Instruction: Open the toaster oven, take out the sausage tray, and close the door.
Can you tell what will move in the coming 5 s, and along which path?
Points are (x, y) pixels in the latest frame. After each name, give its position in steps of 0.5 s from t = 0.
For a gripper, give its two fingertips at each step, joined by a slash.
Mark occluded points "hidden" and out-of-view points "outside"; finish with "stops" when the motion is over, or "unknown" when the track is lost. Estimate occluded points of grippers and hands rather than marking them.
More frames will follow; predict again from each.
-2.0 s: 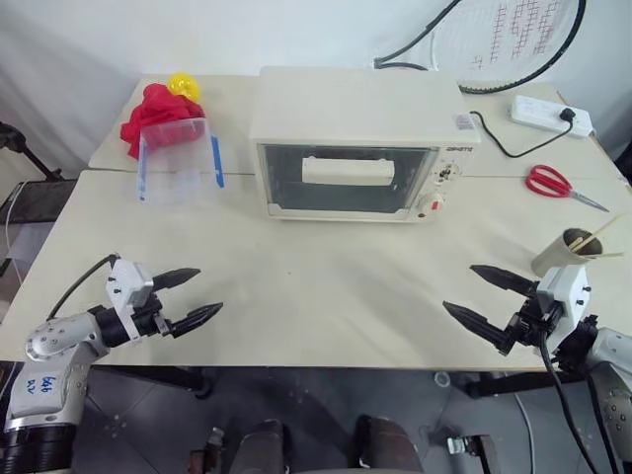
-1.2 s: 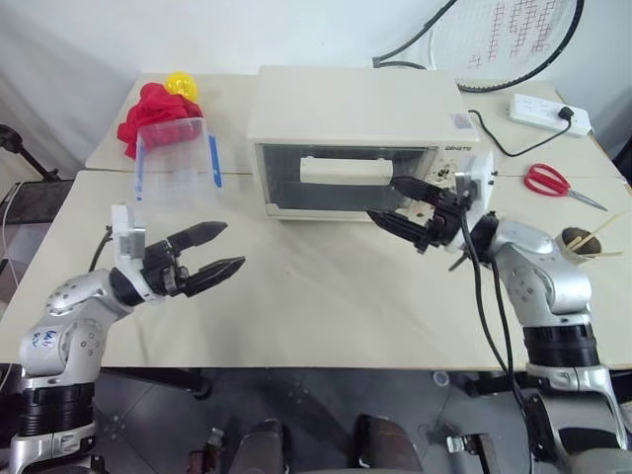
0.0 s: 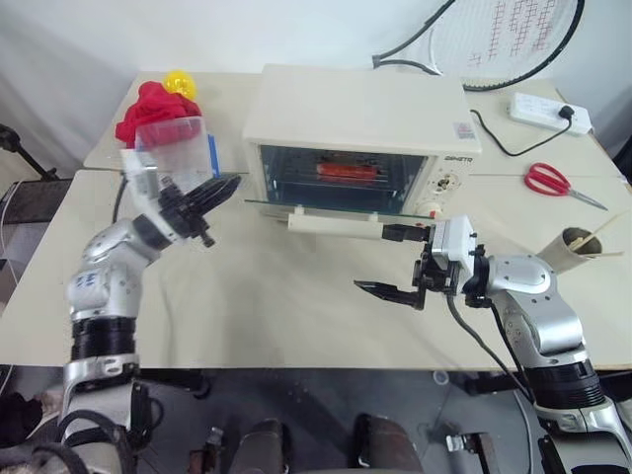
glass toaster oven door with white handle: (338, 213) (342, 229) (339, 260) (339, 260) (336, 261) (331, 260) (331, 260) (331, 259) (331, 258) (332, 257) (336, 257)
ridged metal baking tray: (338, 163) (343, 164) (341, 164) (341, 164) (337, 164) (332, 163) (332, 163) (332, 167) (331, 181) (335, 200) (345, 228)
red sausage: (347, 171) (354, 173) (351, 172) (351, 172) (347, 172) (341, 171) (341, 170) (342, 176) (342, 192) (346, 213) (358, 241)
left gripper: (240, 176)/(241, 181) (275, 199)/(275, 205) (301, 251)/(301, 255) (268, 234)/(278, 253) (247, 227)/(268, 260) (244, 227)/(267, 262) (247, 220)/(268, 254) (256, 198)/(275, 232) (267, 180)/(285, 211) (275, 171)/(290, 199) (266, 188)/(280, 206)
right gripper: (361, 229)/(354, 281) (367, 248)/(358, 299) (474, 258)/(444, 298) (382, 221)/(354, 241) (345, 175)/(337, 195) (335, 177)/(335, 184) (334, 177)/(334, 182) (332, 183)/(332, 188) (330, 200)/(330, 205) (334, 222)/(334, 227) (347, 252)/(349, 257)

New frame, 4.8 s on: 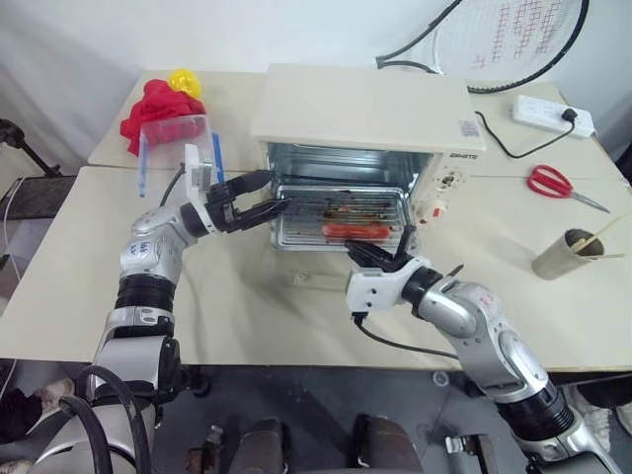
glass toaster oven door with white handle: (335, 256) (338, 259) (338, 259) (338, 259) (338, 259) (338, 259) (338, 258) (338, 249) (343, 222) (353, 183) (351, 184)
ridged metal baking tray: (343, 218) (350, 243) (346, 236) (340, 238) (330, 243) (297, 254) (245, 267) (199, 263) (164, 259) (209, 274) (284, 279)
red sausage: (355, 231) (361, 255) (359, 248) (356, 248) (348, 252) (317, 259) (267, 268) (226, 258) (195, 249) (238, 268) (305, 286)
left gripper: (275, 174)/(290, 200) (252, 208)/(266, 214) (271, 216)/(278, 219) (288, 225)/(290, 232) (293, 238)/(292, 243) (261, 254)/(260, 258) (211, 274)/(211, 279) (171, 278)/(173, 283) (140, 281)/(143, 286) (182, 287)/(184, 292) (251, 278)/(251, 283)
right gripper: (345, 242)/(347, 248) (351, 267)/(353, 272) (348, 260)/(350, 265) (346, 261)/(348, 267) (355, 263)/(356, 275) (407, 254)/(395, 285) (432, 272)/(425, 286) (417, 265)/(414, 273) (412, 238)/(412, 242) (376, 225)/(375, 230) (406, 264)/(405, 268)

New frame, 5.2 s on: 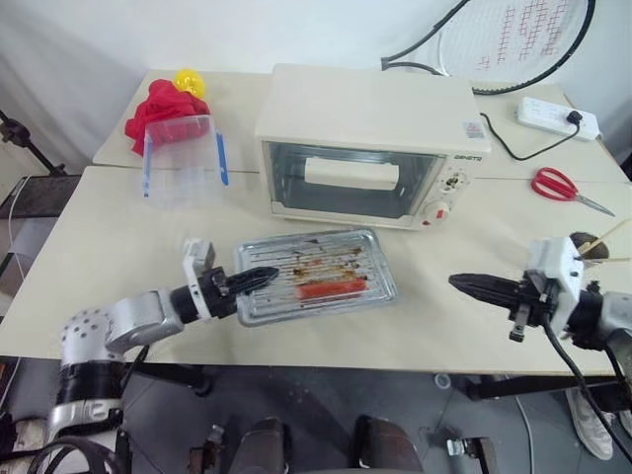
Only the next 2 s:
ridged metal baking tray: (315, 276) (353, 283) (354, 286) (348, 287) (347, 287)
red sausage: (331, 288) (366, 301) (366, 302) (360, 303) (358, 303)
left gripper: (278, 270)/(278, 274) (322, 271)/(321, 275) (320, 274)/(315, 279) (244, 261)/(257, 290) (203, 261)/(212, 307)
right gripper: (449, 277)/(448, 280) (481, 308)/(480, 312) (476, 316)/(475, 320) (471, 307)/(466, 323) (479, 291)/(468, 325)

